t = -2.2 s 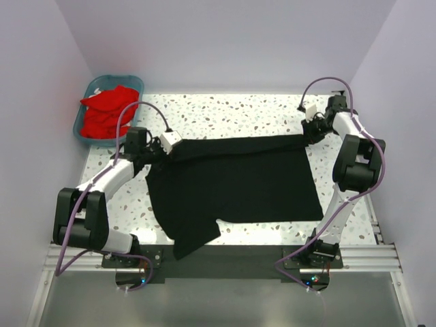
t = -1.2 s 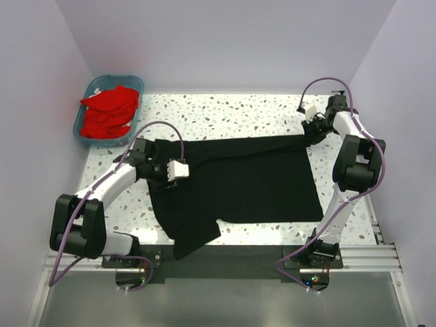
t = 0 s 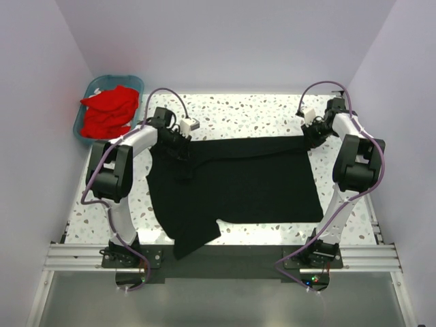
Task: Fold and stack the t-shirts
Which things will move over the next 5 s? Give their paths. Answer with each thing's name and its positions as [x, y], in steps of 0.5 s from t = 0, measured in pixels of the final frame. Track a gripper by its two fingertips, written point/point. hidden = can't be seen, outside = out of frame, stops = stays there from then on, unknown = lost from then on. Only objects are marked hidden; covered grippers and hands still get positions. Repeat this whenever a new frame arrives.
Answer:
robot's left gripper: [188, 158]/[189, 158] [202, 173]/[204, 177] [163, 142]/[171, 147] [155, 147]/[165, 148] [158, 142]/[166, 142] [157, 147]/[157, 147] [154, 148]/[160, 148] [183, 153]/[192, 163] [193, 173]/[198, 190] [195, 175]/[196, 178] [200, 176]/[200, 176]

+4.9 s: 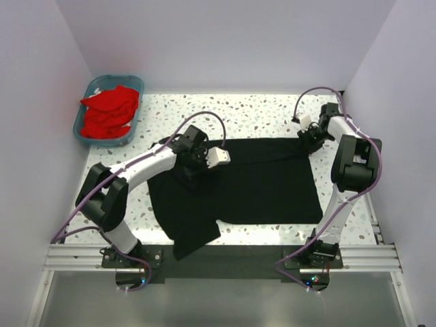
robot's left gripper: [199, 175]/[199, 175] [193, 177]/[196, 186] [166, 156]/[173, 162] [155, 150]/[164, 156] [198, 143]/[203, 155] [215, 160]/[218, 171] [215, 161]/[217, 169] [217, 163]/[217, 163] [218, 159]/[218, 159] [215, 164]/[215, 164] [197, 150]/[201, 159]
robot's right gripper: [302, 154]/[302, 154] [303, 155]/[303, 155] [305, 155]/[305, 155] [304, 158]/[307, 155] [304, 156]/[308, 152] [302, 159]/[305, 156] [304, 159]/[307, 156] [305, 157]/[305, 157] [306, 158]/[306, 158] [306, 164]/[306, 164] [306, 152]/[310, 147]

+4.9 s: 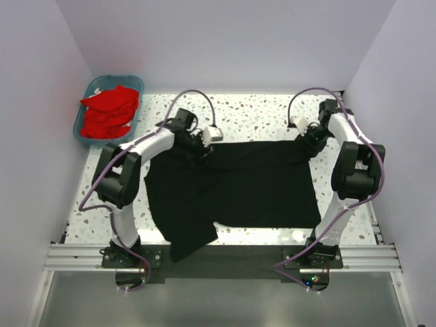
black t-shirt: [225, 189] [225, 189] [227, 174] [226, 162] stops
robot's left gripper: [204, 157]/[207, 165] [161, 142]/[168, 147] [156, 138]/[162, 141] [158, 121]/[169, 128] [161, 155]/[166, 172] [163, 178]/[166, 195] [166, 185]/[168, 201] [172, 190]/[172, 205] [180, 194]/[177, 212] [180, 206]/[176, 217] [168, 180]/[168, 180]
robot's right gripper: [306, 158]/[310, 153] [290, 149]/[295, 145] [296, 145]/[300, 142] [290, 133]/[303, 124] [301, 173]/[309, 159] [305, 199]/[308, 192] [307, 199]/[308, 197] [308, 197]/[308, 197] [307, 197]/[307, 197] [307, 196]/[307, 196] [310, 189]/[310, 189]

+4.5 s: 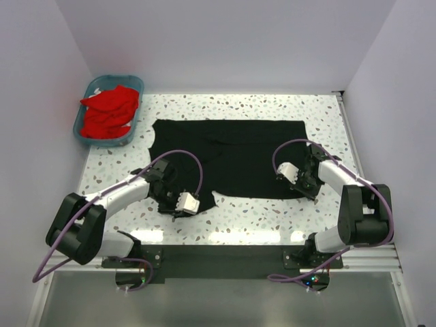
robot's left gripper: [179, 207]/[177, 215] [167, 177]/[167, 177] [163, 184]/[163, 184] [171, 153]/[171, 153] [168, 151]/[168, 151] [169, 150]/[169, 151] [171, 140]/[171, 147] [147, 154]/[155, 164] [145, 171]/[155, 178] [147, 177]/[154, 182] [147, 178]/[154, 183]
robot's right gripper: [307, 196]/[307, 196] [311, 188]/[311, 188] [314, 191]/[314, 191] [310, 166]/[310, 166] [305, 157]/[305, 157] [302, 153]/[302, 153] [301, 153]/[302, 149] [309, 165]/[315, 161] [301, 179]/[309, 177] [301, 181]/[308, 180] [303, 171]/[311, 170]

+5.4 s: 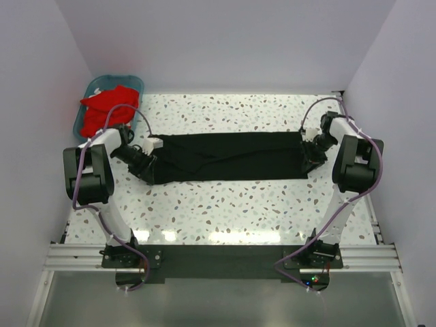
black t-shirt: [225, 157] [225, 157] [228, 165] [228, 166] [228, 166] [228, 166] [228, 166] [228, 166] [225, 162] stops
robot's left gripper: [149, 180]/[154, 183] [151, 179]/[151, 179] [148, 181]/[148, 181] [145, 183]/[149, 186] [161, 160]/[162, 174] [179, 163]/[175, 177] [184, 167]/[180, 175] [190, 148]/[190, 149] [179, 126]/[182, 135] [172, 130]/[177, 138] [163, 140]/[168, 144]
robot's right gripper: [302, 172]/[306, 172] [306, 172]/[306, 172] [311, 185]/[311, 185] [311, 184]/[318, 182] [293, 164]/[296, 162] [292, 176]/[295, 175] [294, 180]/[297, 179] [295, 182]/[298, 181] [295, 182]/[299, 181] [293, 173]/[295, 172] [288, 163]/[289, 162]

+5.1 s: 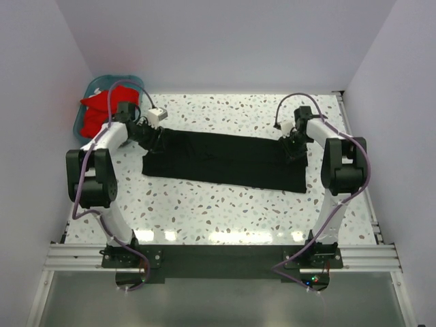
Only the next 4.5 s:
robot's left gripper: [159, 146]/[165, 150] [159, 146]/[167, 150] [170, 132]/[177, 137] [170, 136]/[176, 141] [170, 137]/[176, 142] [171, 137]/[177, 143] [170, 134]/[176, 141] [172, 134]/[178, 142] [178, 128]/[183, 135] [180, 121]/[185, 127]
robot's right gripper: [287, 164]/[289, 163] [284, 167]/[287, 165] [234, 127]/[239, 124] [198, 140]/[201, 139] [201, 142]/[205, 141] [203, 145]/[206, 144] [206, 147]/[206, 147] [208, 143]/[208, 143] [210, 145]/[210, 145] [212, 148]/[212, 148]

